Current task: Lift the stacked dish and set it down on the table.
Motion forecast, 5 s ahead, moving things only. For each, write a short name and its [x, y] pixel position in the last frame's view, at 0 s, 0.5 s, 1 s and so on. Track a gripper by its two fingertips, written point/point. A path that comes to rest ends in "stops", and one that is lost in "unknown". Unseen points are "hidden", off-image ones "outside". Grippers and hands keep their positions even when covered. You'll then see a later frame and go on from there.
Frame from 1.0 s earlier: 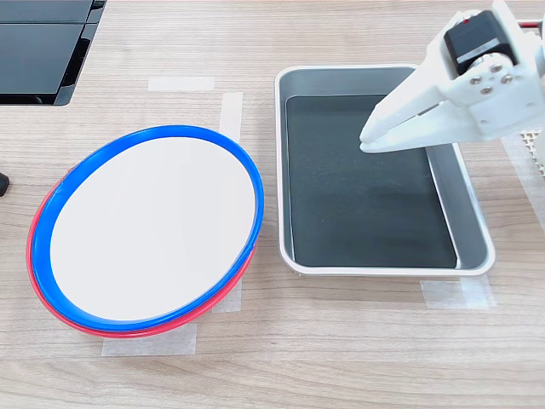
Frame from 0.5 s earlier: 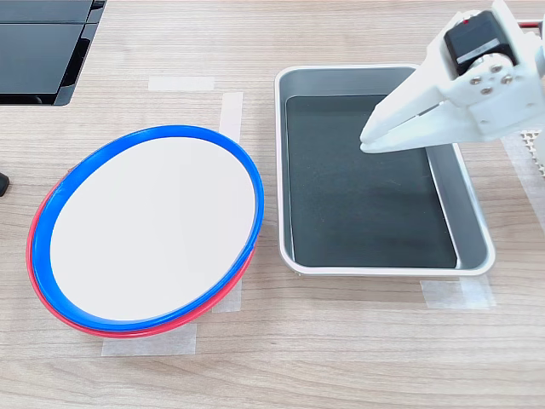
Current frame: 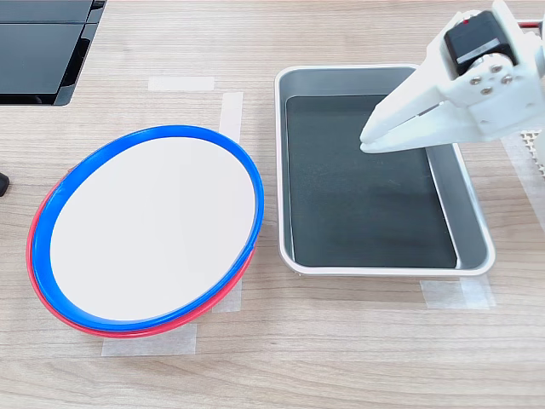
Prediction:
white bowl with blue rim: [148, 228] [148, 228] [148, 228] [148, 228] [143, 228] [141, 226] [154, 215] [121, 70] [162, 79] [179, 84] [179, 84]
white robot gripper: [361, 140]/[361, 148] [361, 140]/[361, 148] [351, 138]/[358, 147] [276, 137]/[325, 152] [238, 180]/[279, 189] [245, 201]/[259, 206] [242, 143]/[258, 151] [214, 4]/[227, 15] [229, 5]/[239, 14] [239, 25]/[246, 32] [232, 14]/[269, 23]

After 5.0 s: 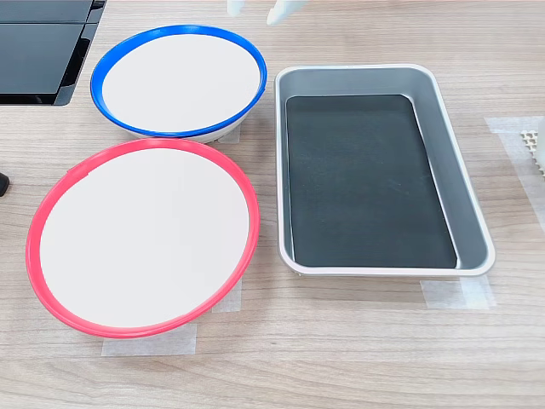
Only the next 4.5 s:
white bowl with blue rim: [179, 84] [169, 79] [166, 75] [168, 68] [170, 69] [173, 75] [177, 79] stops
white robot gripper: [232, 14]/[269, 23] [231, 36]/[254, 43] [232, 39]/[249, 44] [228, 22]/[243, 25] [222, 20]/[245, 25] [214, 28]/[251, 36] [249, 42]/[274, 52] [310, 69]/[311, 80] [351, 124]/[350, 133] [360, 135]/[361, 144]

